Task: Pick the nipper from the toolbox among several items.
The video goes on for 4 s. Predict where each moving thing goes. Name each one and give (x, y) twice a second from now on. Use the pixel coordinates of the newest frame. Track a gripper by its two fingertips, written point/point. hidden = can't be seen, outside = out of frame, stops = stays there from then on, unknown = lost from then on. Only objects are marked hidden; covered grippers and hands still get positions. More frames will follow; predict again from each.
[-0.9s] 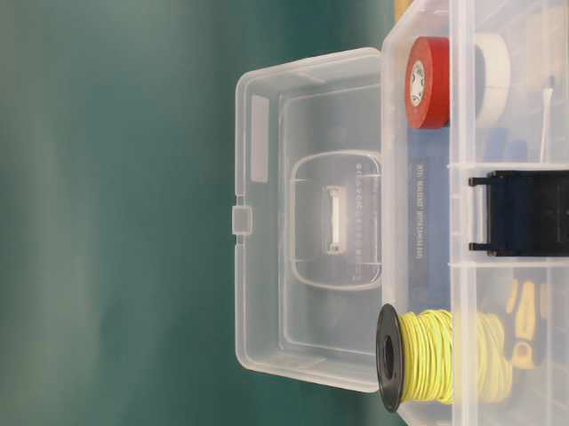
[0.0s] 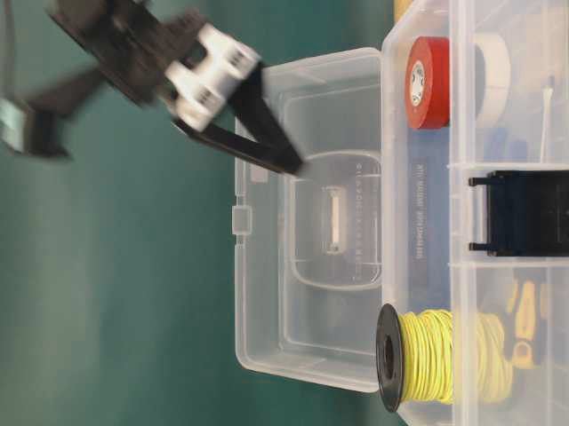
blue-handled nipper: (507, 222) (507, 222) (506, 222) (419, 217) (287, 206) hidden hidden hidden hidden
black robot gripper: (300, 174)/(304, 165) (459, 205)/(462, 198) (505, 211)/(498, 204) (423, 209)/(419, 202) (285, 197)/(282, 190) outside outside outside (274, 131)/(294, 99)

